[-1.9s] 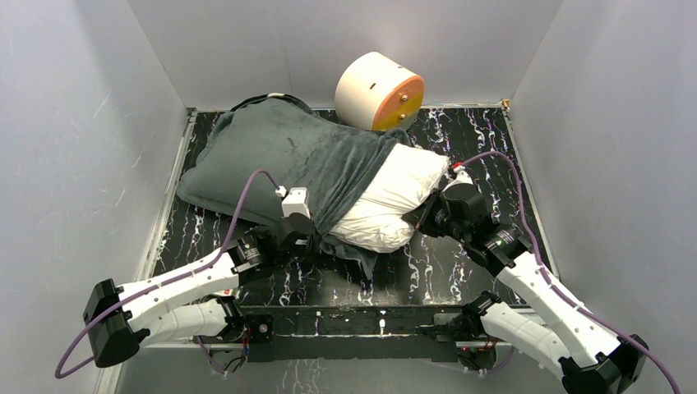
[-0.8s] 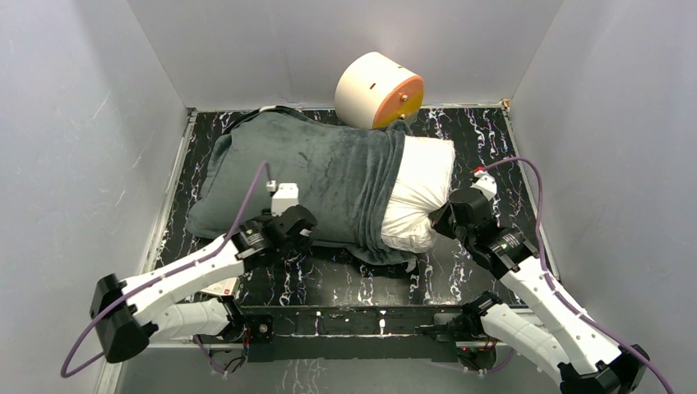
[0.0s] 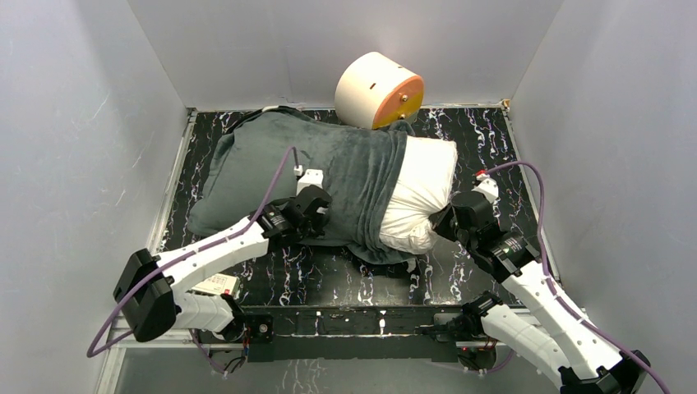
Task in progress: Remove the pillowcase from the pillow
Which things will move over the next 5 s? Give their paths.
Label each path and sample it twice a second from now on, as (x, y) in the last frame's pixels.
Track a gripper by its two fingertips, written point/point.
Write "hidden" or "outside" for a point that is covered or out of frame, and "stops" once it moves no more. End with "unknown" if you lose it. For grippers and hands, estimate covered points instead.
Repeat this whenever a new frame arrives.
dark grey pillowcase: (301, 183) (297, 176) (308, 182) (303, 180) (298, 178) (291, 175) (289, 178) (292, 182) (291, 183) (288, 185) (285, 188)
robot's left gripper: (316, 222)/(316, 222) (284, 214)/(284, 214) (265, 213)/(288, 210) (334, 251)/(355, 253) (350, 250)/(371, 251) (351, 241)/(352, 240) (305, 241)/(305, 241) (309, 239)/(318, 240) (343, 192)/(370, 205) (364, 199)/(364, 199) (319, 192)/(319, 192)

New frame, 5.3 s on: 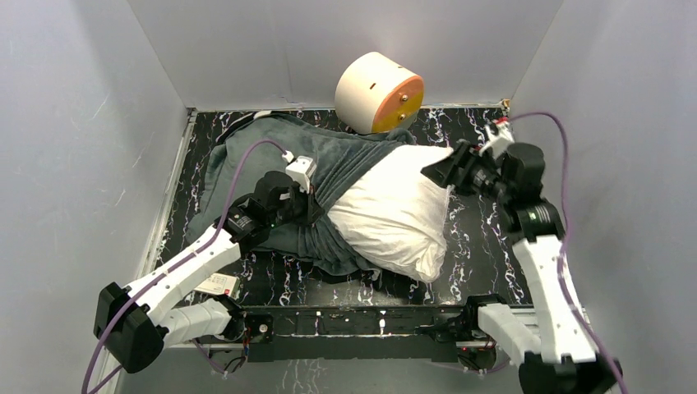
robot's left gripper: (324, 213)/(324, 213) (317, 212)/(335, 220) (357, 140)/(383, 155) (373, 160)/(373, 160) (369, 154)/(369, 154) (369, 154)/(369, 154) (350, 142)/(350, 142) (363, 106)/(391, 117) (374, 146)/(389, 154) (351, 139)/(351, 139) (303, 126)/(327, 132)
robot's right gripper: (422, 169)/(437, 174) (387, 212)/(401, 214) (391, 211)/(402, 214) (399, 212)/(417, 218) (450, 177)/(470, 196) (435, 175)/(438, 181) (443, 179)/(443, 179) (439, 182)/(439, 182) (441, 181)/(441, 181) (452, 180)/(452, 180) (455, 175)/(455, 175)

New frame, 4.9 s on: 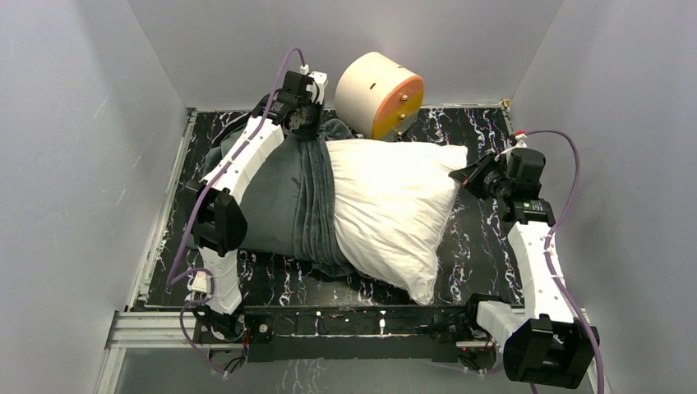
white pillow: (342, 201) (341, 200) (341, 199) (341, 199) (341, 198) (338, 190) (338, 184) (335, 186) (334, 190) (338, 191) (347, 192)
robot's left gripper: (313, 131)/(317, 132) (290, 125)/(319, 130) (292, 216)/(318, 219) (299, 253)/(324, 254) (324, 271)/(350, 275) (338, 260)/(362, 261) (334, 241)/(334, 241) (301, 249)/(302, 249) (319, 257)/(319, 257) (321, 256)/(322, 256) (309, 255)/(310, 255)
robot's right gripper: (454, 173)/(454, 173) (449, 157)/(463, 170) (443, 196)/(462, 212) (436, 219)/(451, 238) (424, 249)/(429, 255) (432, 222)/(432, 223) (439, 210)/(440, 211) (444, 208)/(446, 211) (428, 234)/(443, 251) (421, 241)/(427, 253) (463, 208)/(464, 209)

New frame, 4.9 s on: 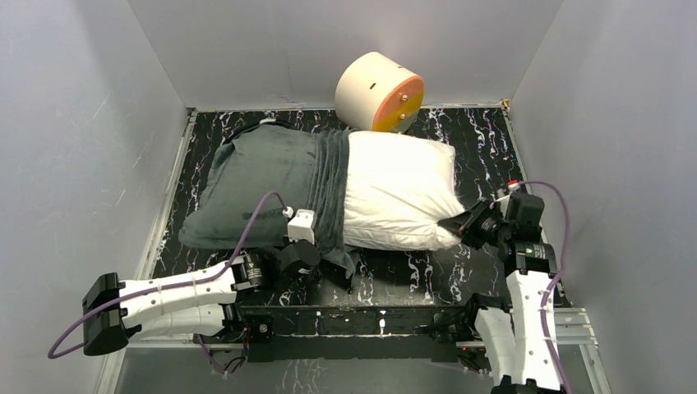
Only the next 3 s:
dark grey pillowcase: (274, 193) (283, 204) (291, 210) stops
white pillow: (343, 190) (359, 196) stops
robot's left gripper: (319, 254)/(319, 254) (305, 256)/(313, 257) (301, 236)/(330, 246) (305, 237)/(306, 237) (258, 232)/(258, 232) (263, 226)/(292, 223) (308, 235)/(326, 237)
robot's right gripper: (441, 222)/(442, 224) (467, 208)/(468, 209) (467, 216)/(469, 218) (467, 219)/(469, 222) (468, 210)/(471, 213) stops

